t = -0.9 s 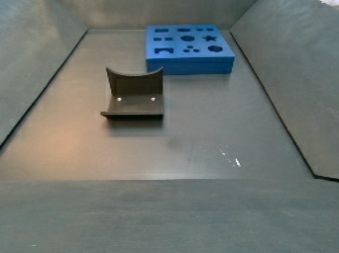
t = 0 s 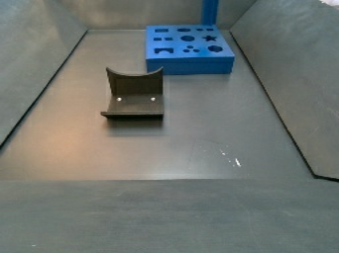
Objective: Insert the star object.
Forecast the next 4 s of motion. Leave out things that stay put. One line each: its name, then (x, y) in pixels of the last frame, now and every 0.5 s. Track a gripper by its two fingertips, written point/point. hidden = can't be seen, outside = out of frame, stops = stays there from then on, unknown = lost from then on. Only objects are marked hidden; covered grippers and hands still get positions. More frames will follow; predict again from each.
blue star-shaped peg: (210, 7) (212, 19) (213, 21) (213, 22) (213, 26) (213, 30) (213, 33) (217, 34) (220, 35)
blue board with shaped holes: (189, 50) (189, 50) (189, 50) (189, 50) (191, 50) (192, 50) (193, 50) (196, 50) (198, 50)
robot gripper: outside (204, 14)/(223, 14) (205, 16)/(224, 15) (206, 17)/(224, 16) (206, 23)/(223, 21) (206, 28)/(223, 25) (207, 32)/(223, 29) (210, 34)/(226, 31) (213, 35)/(229, 33)

